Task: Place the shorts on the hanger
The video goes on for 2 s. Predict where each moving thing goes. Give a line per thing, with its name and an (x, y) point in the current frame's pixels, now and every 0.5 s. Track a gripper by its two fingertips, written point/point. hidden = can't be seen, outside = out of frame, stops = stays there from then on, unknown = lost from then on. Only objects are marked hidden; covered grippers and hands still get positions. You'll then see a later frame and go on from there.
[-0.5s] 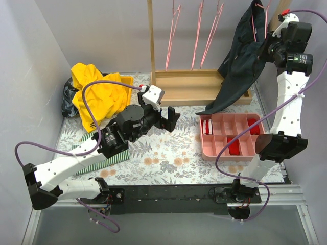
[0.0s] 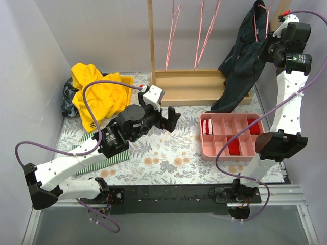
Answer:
robot's left gripper: (161, 104)/(181, 114) (162, 105)/(181, 115) (162, 106)/(181, 116) (160, 121)/(179, 125) (152, 138)/(170, 139)
robot's right gripper: (258, 52)/(259, 52) (256, 55)/(260, 56) (256, 49)/(274, 53) (221, 108)/(238, 108) (197, 138)/(212, 137)

